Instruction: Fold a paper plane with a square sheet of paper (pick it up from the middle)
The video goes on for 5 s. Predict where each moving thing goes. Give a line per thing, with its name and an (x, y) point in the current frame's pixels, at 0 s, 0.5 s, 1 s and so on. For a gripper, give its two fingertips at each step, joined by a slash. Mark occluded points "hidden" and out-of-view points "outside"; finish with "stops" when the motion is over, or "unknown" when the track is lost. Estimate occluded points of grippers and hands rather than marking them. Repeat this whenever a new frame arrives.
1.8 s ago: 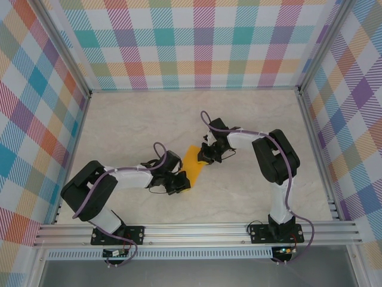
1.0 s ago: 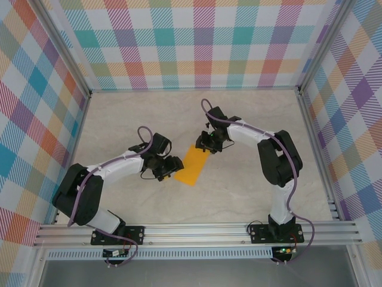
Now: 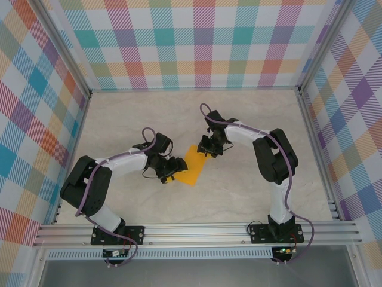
robot's left gripper: (174, 178)/(185, 171) (173, 177)/(185, 171) (175, 176)/(186, 170) (181, 173)/(191, 167) (190, 166)/(198, 161) (182, 174)/(192, 168) (188, 168)/(196, 163) (191, 165)/(198, 160) (191, 164)/(196, 160) stops
robot's right gripper: (200, 154)/(205, 156) (200, 154)/(205, 156) (201, 155)/(206, 157) (201, 155)/(206, 157) (201, 155)/(206, 157) (202, 155)/(206, 156) (201, 154)/(205, 156) (200, 153)/(204, 155) (204, 157)/(209, 160) (197, 164)/(202, 167) (196, 164)/(198, 165)

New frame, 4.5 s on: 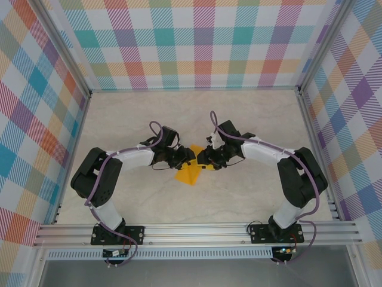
robot's left gripper: (190, 164)/(195, 160) (190, 164)/(195, 160) (190, 164)/(195, 160) (190, 163)/(195, 159) (190, 166)/(194, 163) (193, 170)/(196, 168) (194, 171)/(197, 169) (194, 172)/(197, 170) (195, 173)/(197, 171) (194, 176)/(197, 174) (195, 176)/(197, 174)

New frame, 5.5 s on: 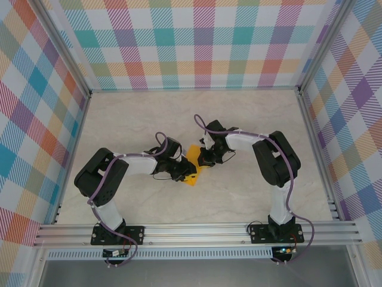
robot's left gripper: (195, 177)/(197, 175) (195, 178)/(197, 176) (195, 178)/(197, 176) (195, 178)/(197, 177) (194, 178)/(196, 177) (194, 178)/(196, 177) (195, 178)/(196, 177) (194, 178)/(196, 177) (194, 178)/(196, 177) (190, 169)/(192, 168) (190, 168)/(192, 167)

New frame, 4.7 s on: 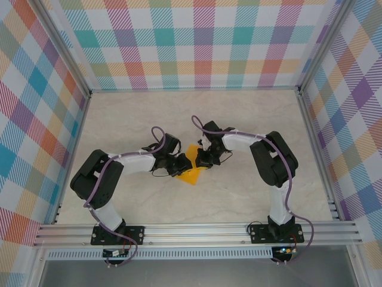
robot's right gripper: (197, 168)/(198, 168) (197, 168)/(198, 168) (199, 165)/(202, 165) (198, 165)/(203, 166) (198, 167)/(201, 167) (200, 167)/(200, 167) (200, 167)/(200, 167) (200, 162)/(203, 162) (197, 165)/(198, 165) (199, 168)/(200, 168) (199, 168)/(200, 168)

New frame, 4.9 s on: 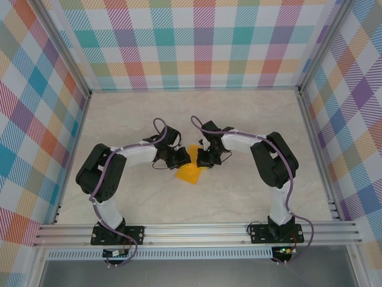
robot's left gripper: (188, 163)/(189, 163) (185, 164)/(186, 164) (181, 159)/(183, 158) (187, 162)/(188, 161) (187, 165)/(188, 165) stops
robot's right gripper: (199, 168)/(200, 168) (200, 168)/(200, 168) (200, 168)/(200, 168) (200, 168)/(200, 168) (199, 167)/(200, 167) (192, 171)/(193, 171) (191, 178)/(192, 178) (193, 180)/(194, 180) stops

